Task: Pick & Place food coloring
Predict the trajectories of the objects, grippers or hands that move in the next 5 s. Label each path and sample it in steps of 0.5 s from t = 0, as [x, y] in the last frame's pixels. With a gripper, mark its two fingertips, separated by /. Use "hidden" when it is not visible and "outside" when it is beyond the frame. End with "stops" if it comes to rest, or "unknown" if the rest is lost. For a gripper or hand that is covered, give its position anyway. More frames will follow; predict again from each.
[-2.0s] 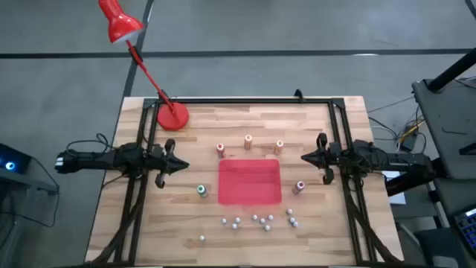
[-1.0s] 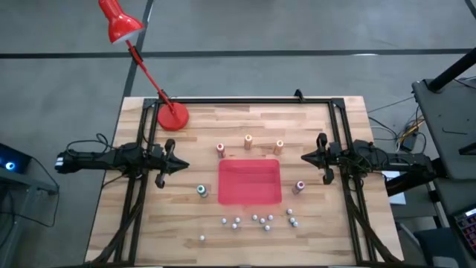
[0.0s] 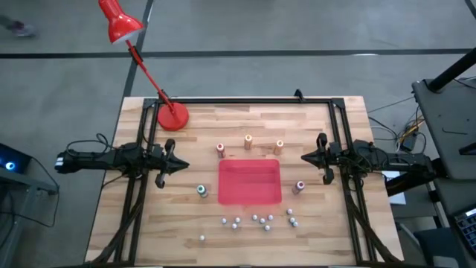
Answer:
robot's right gripper: [301, 158]/[301, 158] [301, 158]/[301, 158] [301, 158]/[301, 158] [301, 158]/[301, 158] [301, 158]/[301, 158] [301, 157]/[301, 157] [302, 156]/[302, 156] [320, 144]/[320, 144] [341, 132]/[341, 132] [341, 119]/[341, 119] [308, 119]/[308, 119]

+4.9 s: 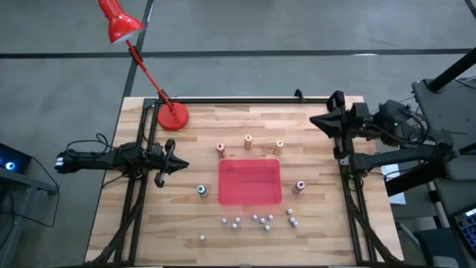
robot's right gripper: [310, 119]/[310, 119] [303, 119]/[303, 119] [303, 131]/[303, 131] [306, 148]/[306, 148] [306, 160]/[306, 160] [314, 173]/[314, 173] [312, 181]/[311, 178] [311, 185]/[306, 175] [306, 184]/[302, 172] stops

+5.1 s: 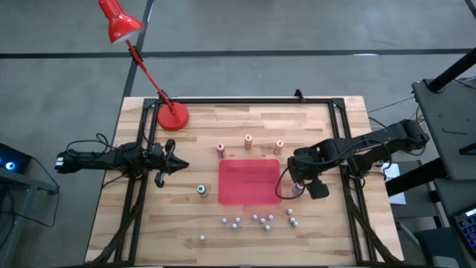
purple food coloring bottle: [298, 188] [298, 188] [298, 188] [298, 188] [298, 188] [296, 184] [292, 178] [280, 175] hidden hidden hidden
robot's right gripper: [305, 187]/[300, 175] [304, 191]/[299, 179] [303, 191]/[298, 180] [302, 191]/[297, 181] [301, 189]/[299, 184] [304, 186]/[302, 182] [298, 179]/[296, 174] [286, 177]/[284, 172] [268, 174]/[265, 169] [254, 170]/[252, 165] [255, 169]/[253, 164]

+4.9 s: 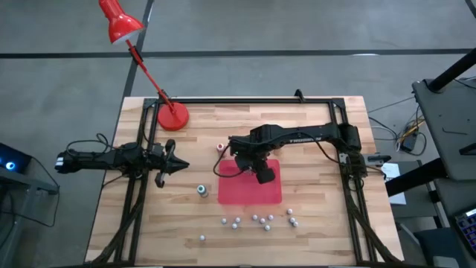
robot's right gripper: [254, 169]/[252, 165] [252, 167]/[250, 163] [254, 167]/[252, 163] [254, 168]/[251, 162] [254, 168]/[250, 159] [260, 161]/[256, 152] [268, 160]/[264, 150] [268, 150]/[264, 140] [266, 145]/[265, 135] [269, 138]/[270, 129] [280, 144]/[280, 135]

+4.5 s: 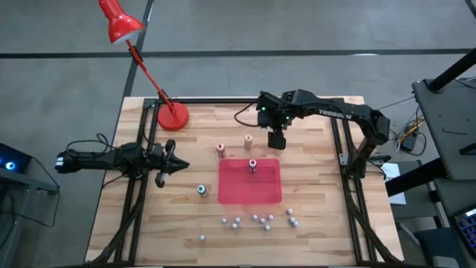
robot's right gripper: [269, 138]/[270, 129] [280, 144]/[280, 135] [281, 146]/[280, 137] [268, 141]/[267, 132] [253, 139]/[253, 130] [248, 141]/[247, 130] stops

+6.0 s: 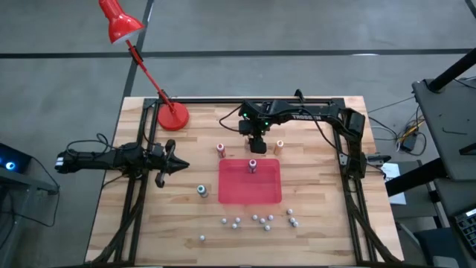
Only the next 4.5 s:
orange food coloring bottle: [248, 142] [248, 142] [250, 137] [258, 138] [265, 153] [265, 162] [264, 163] stops
robot's right gripper: [248, 143]/[247, 136] [247, 142]/[247, 136] [249, 137]/[248, 133] [260, 134]/[259, 129] [267, 161]/[265, 156] [266, 168]/[264, 163] [263, 166]/[262, 161] stops

